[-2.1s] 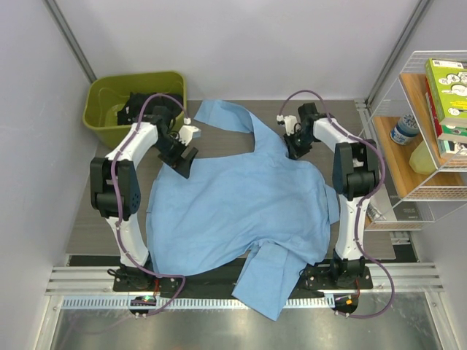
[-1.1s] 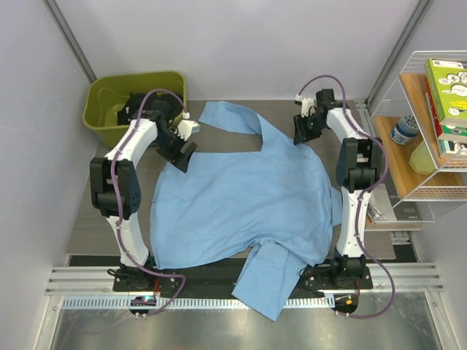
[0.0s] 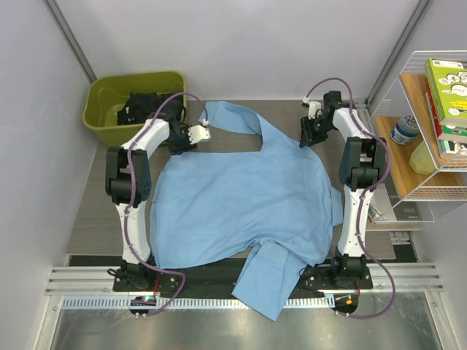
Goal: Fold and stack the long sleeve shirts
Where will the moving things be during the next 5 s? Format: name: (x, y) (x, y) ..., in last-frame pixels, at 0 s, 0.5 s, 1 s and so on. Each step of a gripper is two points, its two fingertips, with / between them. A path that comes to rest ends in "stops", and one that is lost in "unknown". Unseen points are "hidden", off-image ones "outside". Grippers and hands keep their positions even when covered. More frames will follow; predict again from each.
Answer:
light blue long sleeve shirt: (247, 209) (246, 208) (246, 207) (246, 208) (246, 216) (246, 218) (246, 219) (246, 219) (246, 220) (245, 222) (245, 224)
robot's left gripper: (178, 145)/(180, 154) (177, 152)/(178, 157) (177, 151)/(177, 151) (172, 152)/(172, 152) (166, 172)/(166, 172) (165, 199)/(165, 205) (177, 160)/(182, 170) (171, 120)/(191, 137) (163, 132)/(185, 146) (165, 132)/(189, 138) (173, 150)/(194, 156)
robot's right gripper: (300, 147)/(306, 146) (301, 146)/(301, 146) (305, 139)/(305, 139) (310, 140)/(310, 140) (313, 161)/(314, 161) (313, 190)/(317, 188) (302, 151)/(309, 149) (264, 135)/(277, 132) (254, 140)/(263, 135) (258, 144)/(258, 144) (267, 223)/(266, 216)

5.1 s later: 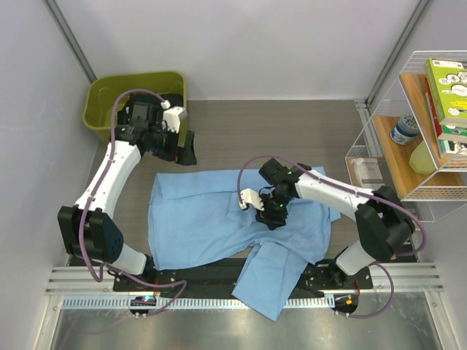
robot's left gripper: (176, 156)/(197, 162) (222, 190)/(234, 194) (230, 205)/(240, 204) (236, 205)/(244, 203) (243, 192)/(244, 192) (245, 202)/(246, 202) (217, 195)/(225, 196) (209, 196)/(219, 196) (207, 195)/(217, 195) (206, 197)/(218, 197) (215, 198)/(227, 202)
robot's right gripper: (270, 228)/(268, 217) (282, 187)/(288, 176) (281, 188)/(287, 180) (288, 190)/(295, 183) (290, 189)/(297, 182) (279, 182)/(290, 173) (249, 196)/(254, 187) (238, 197)/(242, 190) (239, 202)/(242, 197) stops

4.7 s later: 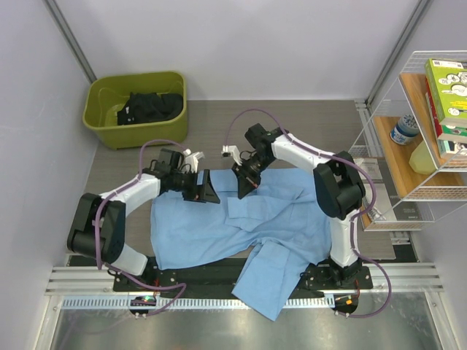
robot's left gripper: (206, 200)/(219, 200) (224, 200)/(235, 204) (238, 203)/(241, 205) (251, 190)/(251, 190) (259, 226)/(259, 226) (262, 238)/(262, 238) (233, 192)/(233, 192) (208, 189)/(208, 189) (194, 184)/(194, 185) (172, 183)/(186, 188) (173, 199)/(183, 206)
robot's right gripper: (239, 198)/(239, 197) (240, 198)/(240, 198) (243, 196)/(243, 195) (268, 166)/(269, 164) (285, 177)/(286, 177) (294, 206)/(294, 206) (295, 186)/(301, 182) (294, 192)/(300, 189) (295, 176)/(301, 173) (299, 175)/(305, 170) (300, 192)/(307, 187)

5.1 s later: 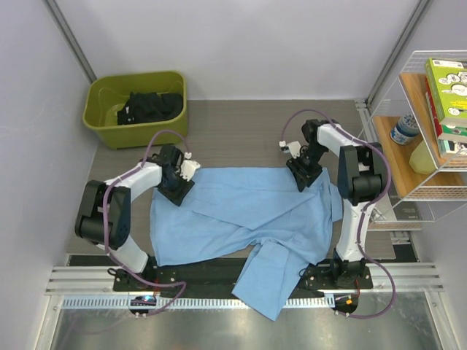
light blue long sleeve shirt: (246, 222) (249, 211) (248, 208) (244, 206) (241, 204) (241, 204) (241, 204) (242, 203) (242, 202) (243, 197) (243, 190)
robot's left gripper: (171, 198)/(179, 204) (173, 178)/(181, 186) (173, 184)/(181, 192) (158, 177)/(166, 185) (164, 181)/(174, 196) (158, 225)/(165, 241) (154, 224)/(159, 241) (154, 229)/(155, 241) (153, 235)/(153, 236) (155, 212)/(155, 212) (158, 189)/(158, 189)
robot's right gripper: (300, 191)/(307, 187) (293, 163)/(302, 158) (306, 180)/(315, 174) (316, 192)/(323, 187) (316, 187)/(322, 180) (305, 243)/(306, 234) (304, 236)/(304, 236) (304, 230)/(304, 230) (308, 229)/(308, 229) (308, 208)/(308, 207) (304, 181)/(304, 181)

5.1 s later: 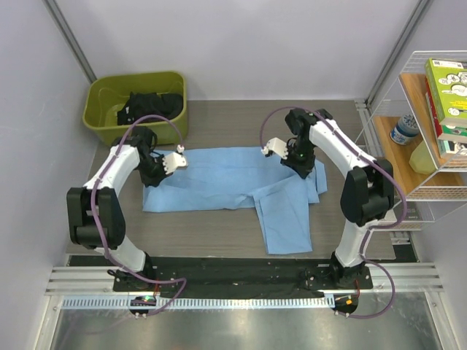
robot's left gripper: (157, 186)/(157, 186) (157, 182)/(157, 183) (135, 178)/(144, 184) (139, 201)/(149, 204) (147, 207)/(148, 207) (141, 208)/(145, 209) (161, 151)/(177, 173) (245, 187)/(246, 206) (269, 188)/(271, 200) (268, 193)/(271, 203) (269, 198)/(269, 199)
robot's right gripper: (303, 177)/(304, 177) (296, 167)/(296, 166) (312, 171)/(320, 163) (312, 191)/(319, 188) (316, 197)/(316, 197) (317, 205)/(321, 204) (311, 181)/(316, 178) (288, 190)/(290, 190) stops

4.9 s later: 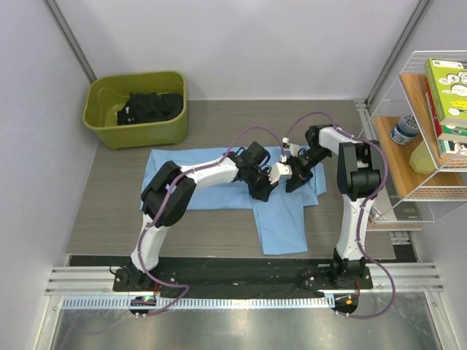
light blue long sleeve shirt: (240, 188) (240, 187) (240, 187) (240, 186) (238, 183) (237, 174) (238, 169) (234, 175) stops
robot's left gripper: (268, 200)/(268, 201) (272, 193)/(272, 193) (270, 192)/(270, 192) (270, 185)/(270, 186) (251, 152)/(259, 166) (225, 127)/(246, 138) (207, 130)/(230, 137) (178, 130)/(201, 124) (192, 147)/(208, 130) (199, 156)/(209, 135) (206, 156)/(214, 134)
robot's right gripper: (286, 191)/(288, 191) (284, 189)/(288, 190) (289, 185)/(296, 185) (277, 190)/(281, 190) (273, 172)/(273, 172) (281, 101)/(282, 101) (265, 85)/(265, 85) (231, 126)/(232, 126) (223, 141)/(223, 141) (226, 145)/(226, 144) (224, 145)/(224, 145)

